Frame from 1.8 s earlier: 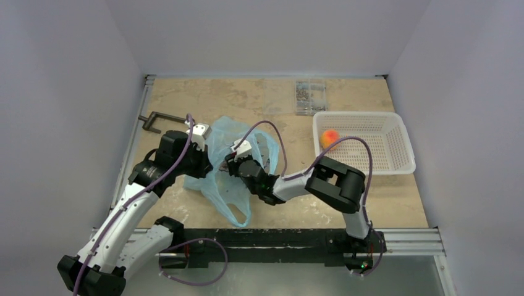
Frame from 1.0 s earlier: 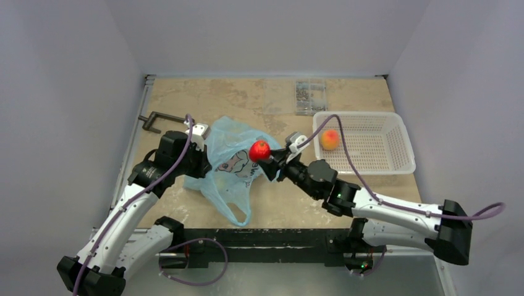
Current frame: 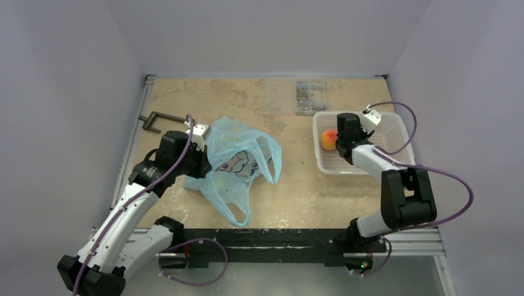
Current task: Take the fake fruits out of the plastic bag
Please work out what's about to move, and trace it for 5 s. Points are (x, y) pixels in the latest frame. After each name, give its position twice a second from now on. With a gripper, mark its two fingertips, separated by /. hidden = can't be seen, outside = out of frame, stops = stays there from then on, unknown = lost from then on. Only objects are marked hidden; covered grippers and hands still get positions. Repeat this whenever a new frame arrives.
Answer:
orange fake mango: hidden hidden hidden hidden hidden hidden (232, 149) (229, 170) (220, 165) (223, 155) (244, 166)
robot's left gripper: (211, 167)/(211, 167) (211, 167)/(211, 167) (211, 167)/(211, 167) (211, 167)/(211, 167) (210, 166)/(211, 166) (212, 163)/(213, 163) (223, 141)/(224, 141) (214, 170)/(215, 170) (211, 167)/(212, 168) (210, 167)/(211, 167) (207, 167)/(207, 167)
robot's right gripper: (349, 132)/(357, 138) (341, 135)/(351, 143) (335, 116)/(354, 126) (247, 158)/(261, 146) (228, 180)/(234, 174) (220, 168)/(229, 164) (216, 168)/(227, 162) (218, 166)/(234, 153) (222, 173)/(236, 159) (224, 164)/(234, 155) (247, 176)/(256, 167)

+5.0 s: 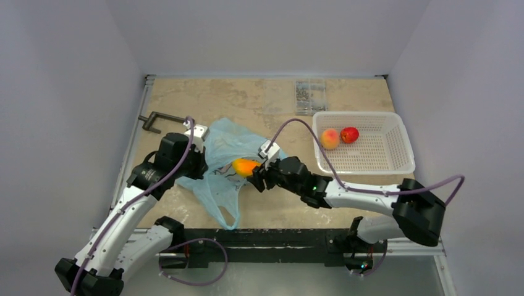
light blue plastic bag: (228, 168) (232, 170) (220, 171) (212, 171) (212, 172) (211, 172) (203, 169) (198, 170) (210, 170) stops
orange fake mango: (246, 168) (266, 143) (235, 169) (229, 181) (231, 196) (236, 206) (241, 210) (253, 189) (300, 133) (333, 123) (342, 136)
yellow fake mango: hidden (248, 161) (235, 164) hidden (224, 167) (216, 170) (199, 174) hidden (196, 162) stops
robot's left gripper: (207, 167)/(207, 167) (206, 166)/(207, 167) (204, 160)/(205, 160) (192, 149)/(193, 149) (193, 152)/(194, 152) (180, 151)/(181, 151) (175, 147)/(176, 148) (156, 148)/(157, 148) (194, 152)/(195, 152) (194, 156)/(195, 157) (197, 158)/(197, 158)
robot's right gripper: (248, 177)/(258, 167) (265, 156)/(277, 147) (241, 176)/(249, 165) (231, 186)/(237, 176) (240, 201)/(240, 190) (248, 210)/(244, 202) (251, 216)/(252, 209) (260, 215)/(262, 207) (298, 141)/(311, 142) (332, 128)/(343, 134) (333, 127)/(355, 138)

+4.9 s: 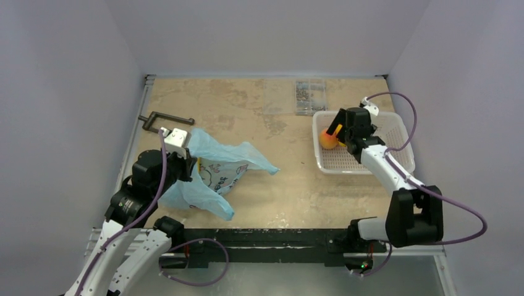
light blue plastic bag: (211, 173) (214, 176) (215, 179) (226, 177) (225, 177) (224, 177) (223, 175) (218, 169) (215, 166) stops
yellow fake mango: (196, 165) hidden hidden (224, 177) hidden (220, 176) (218, 171) (222, 165) (239, 161) (272, 145) (286, 132)
robot's left gripper: (196, 157)/(196, 158) (210, 165)/(211, 165) (222, 164)/(223, 165) (225, 167)/(226, 168) (217, 168)/(217, 168) (216, 167)/(216, 168) (214, 166)/(215, 167) (202, 162)/(203, 162) (190, 160)/(191, 161) (181, 158)/(193, 161) (176, 157)/(188, 160)
robot's right gripper: (333, 128)/(354, 139) (277, 141)/(298, 133) (243, 188)/(247, 181) (241, 175)/(248, 169) (219, 177)/(235, 165) (208, 175)/(227, 165) (213, 172)/(224, 167) (220, 171)/(231, 165) (237, 174)/(248, 166) (268, 158)/(281, 151) (276, 148)/(290, 143)

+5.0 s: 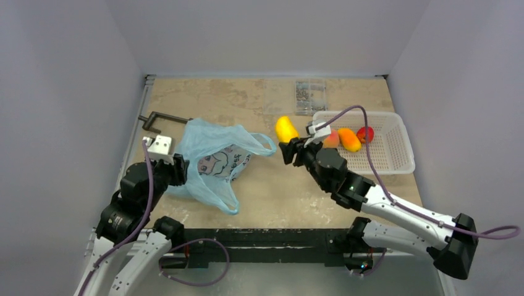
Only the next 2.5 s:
yellow fake mango: (287, 131) hidden hidden (342, 163) (345, 161) (348, 158)
robot's left gripper: (175, 157)/(188, 160) (171, 157)/(185, 160) (170, 158)/(186, 161) (153, 152)/(172, 156) (122, 158)/(142, 164) (115, 162)/(135, 169)
robot's right gripper: (282, 142)/(296, 138) (336, 134)/(349, 141) (335, 142)/(350, 151) (333, 137)/(354, 148) (345, 115)/(373, 120) (355, 113)/(385, 117)

